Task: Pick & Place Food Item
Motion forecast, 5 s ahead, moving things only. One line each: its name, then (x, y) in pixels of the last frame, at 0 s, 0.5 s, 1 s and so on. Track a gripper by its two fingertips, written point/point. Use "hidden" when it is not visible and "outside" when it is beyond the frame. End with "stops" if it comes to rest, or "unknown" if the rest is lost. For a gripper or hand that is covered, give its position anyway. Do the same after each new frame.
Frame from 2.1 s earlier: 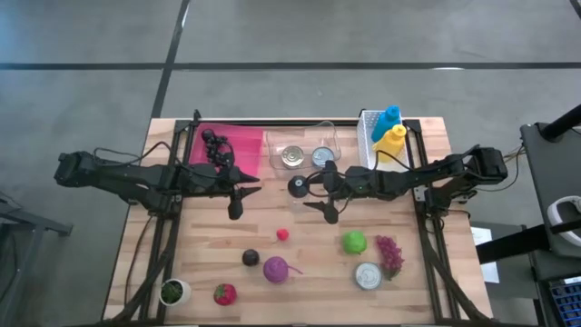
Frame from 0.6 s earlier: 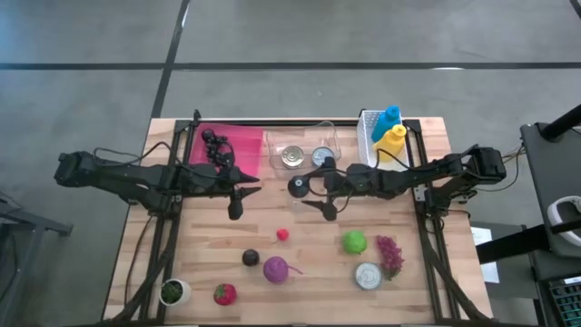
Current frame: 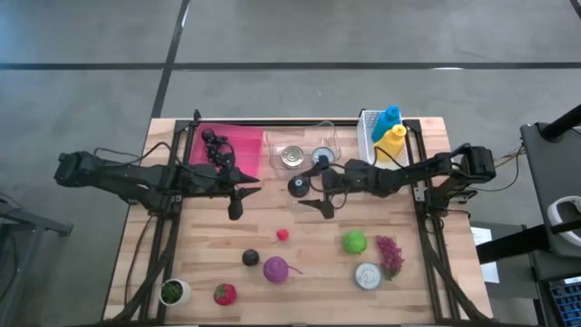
clear bottle with black cap: (298, 194) (298, 194) (298, 194) (297, 194) (297, 194) (297, 194) (299, 193) (328, 164) (358, 135) (376, 119) (381, 115)
robot's right gripper: (298, 202)/(297, 178) (295, 200)/(295, 177) (296, 204)/(293, 181) (293, 204)/(290, 181) (293, 201)/(291, 182) (293, 200)/(291, 182) (295, 197)/(293, 179) (320, 166)/(325, 148) (350, 130)/(365, 117) (368, 112)/(387, 105) (374, 108)/(393, 105)

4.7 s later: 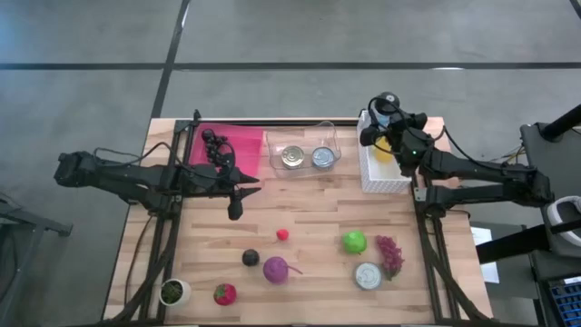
clear bottle with black cap: (380, 116) (382, 114) (382, 114) (384, 114) (380, 119) (380, 121) (379, 122) (377, 127) stops
robot's right gripper: (372, 110)/(391, 105) (375, 107)/(393, 105) (375, 108)/(393, 106) (377, 107)/(394, 106) (373, 112)/(390, 111) (372, 113)/(389, 113) (370, 113)/(389, 112) (370, 113)/(391, 112) (374, 109)/(396, 108) (365, 126)/(386, 116) (351, 170)/(363, 149)

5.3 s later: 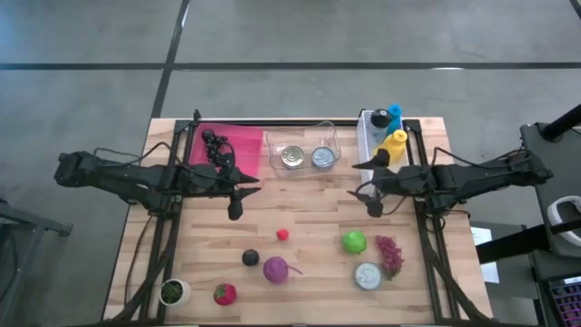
purple squeeze bottle: (276, 269) (276, 269) (276, 269) (276, 269) (276, 269) (276, 269) (286, 264) (287, 263) (301, 262) stops
robot's left gripper: (259, 181)/(261, 189) (261, 193)/(261, 201) (256, 231)/(254, 240) (264, 243)/(262, 252) (258, 260)/(257, 268) (262, 275)/(261, 282) (272, 264)/(272, 271) (274, 263)/(274, 270) (285, 258)/(286, 265) (290, 244)/(291, 251) (273, 247)/(273, 255)
robot's right gripper: (347, 191)/(352, 168) (347, 192)/(351, 168) (346, 192)/(351, 168) (347, 192)/(351, 169) (347, 192)/(351, 169) (347, 192)/(351, 169) (347, 192)/(351, 169) (347, 192)/(351, 169) (347, 192)/(351, 169) (347, 197)/(350, 174) (336, 212)/(335, 188)

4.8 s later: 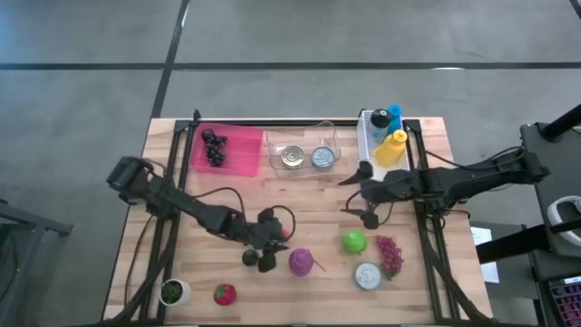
purple squeeze bottle: (301, 262) (301, 262) (305, 257) (311, 249) (314, 247) stops
robot's left gripper: (286, 241)/(287, 249) (276, 274)/(274, 283) (292, 272)/(289, 280) (299, 252)/(297, 260) (301, 241)/(301, 249) stops
robot's right gripper: (340, 209)/(339, 186) (335, 212)/(334, 188) (336, 212)/(334, 188) (336, 212)/(334, 188) (330, 228)/(325, 203) (326, 246)/(315, 222) (318, 253)/(307, 230) (318, 253)/(309, 236) (315, 247)/(309, 234) (314, 243)/(310, 236) (313, 242)/(311, 238)

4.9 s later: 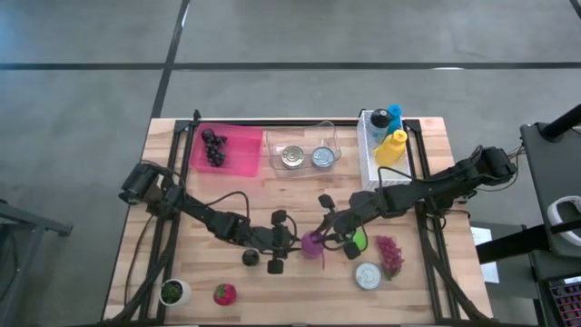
purple squeeze bottle: (313, 244) (315, 243) (325, 229) (351, 177) (364, 168) (377, 160) (381, 160) (380, 164) stops
robot's right gripper: (313, 241)/(311, 238) (315, 240)/(313, 237) (326, 225)/(325, 221) (357, 167)/(358, 164) (385, 137)/(387, 135) (391, 132)/(394, 130) (386, 138)/(389, 136) (381, 147)/(384, 146) (379, 149)/(384, 147) (378, 149)/(386, 144) (371, 154)/(377, 146)

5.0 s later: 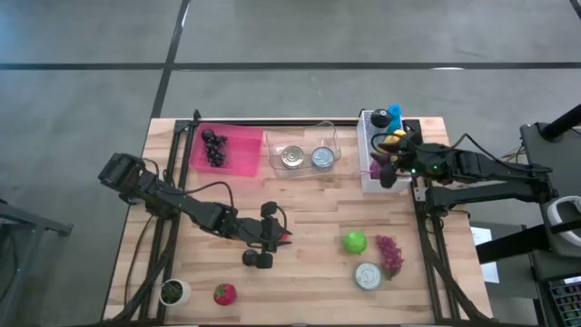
robot's left gripper: (292, 235)/(291, 243) (291, 235)/(291, 243) (289, 235)/(289, 243) (289, 235)/(289, 243) (288, 235)/(288, 243) (290, 233)/(290, 241) (289, 233)/(288, 241) (287, 232)/(287, 240) (286, 229)/(286, 237) (281, 227)/(283, 241) (279, 222)/(283, 238)
robot's right gripper: (371, 154)/(377, 146) (359, 175)/(361, 170) (351, 205)/(351, 205) (350, 220)/(350, 220) stops

